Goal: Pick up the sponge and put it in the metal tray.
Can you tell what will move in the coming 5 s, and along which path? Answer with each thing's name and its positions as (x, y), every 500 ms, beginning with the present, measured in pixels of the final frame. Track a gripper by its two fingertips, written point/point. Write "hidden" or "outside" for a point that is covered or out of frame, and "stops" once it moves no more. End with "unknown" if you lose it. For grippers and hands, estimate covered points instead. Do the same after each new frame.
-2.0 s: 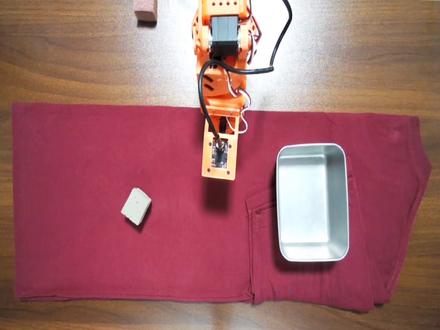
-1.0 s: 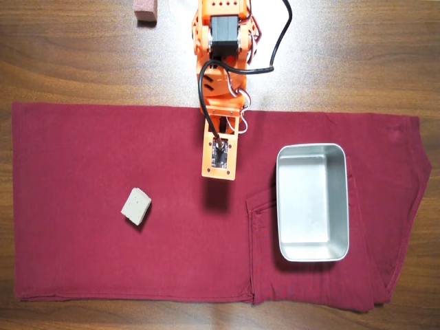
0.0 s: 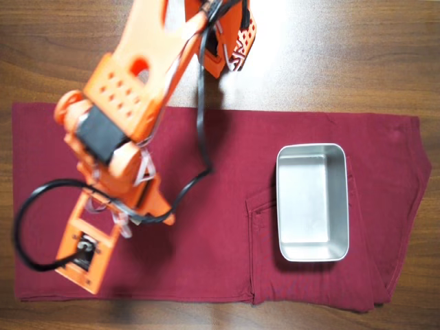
grey sponge block: hidden (136, 206) (136, 206) hidden (290, 253) hidden hidden hidden hidden hidden (309, 182)
orange robot gripper: (118, 199)/(172, 223) (112, 207)/(149, 232) (125, 202)/(146, 214) (124, 232)/(148, 242) (288, 228)/(312, 226) (302, 191)/(342, 191) (302, 196)/(360, 198) (307, 205)/(339, 206) (311, 214)/(318, 214) (262, 195)/(268, 195) (212, 176)/(218, 177)

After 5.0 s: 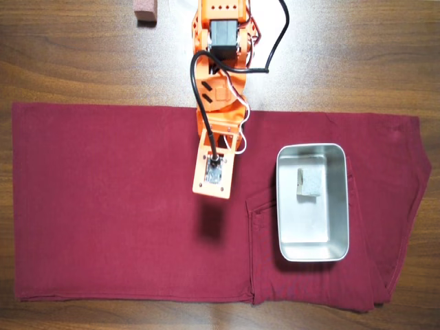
orange robot gripper: (212, 176)/(218, 177) (213, 170)/(220, 170) (215, 163)/(221, 164) (217, 158)/(223, 159) stops

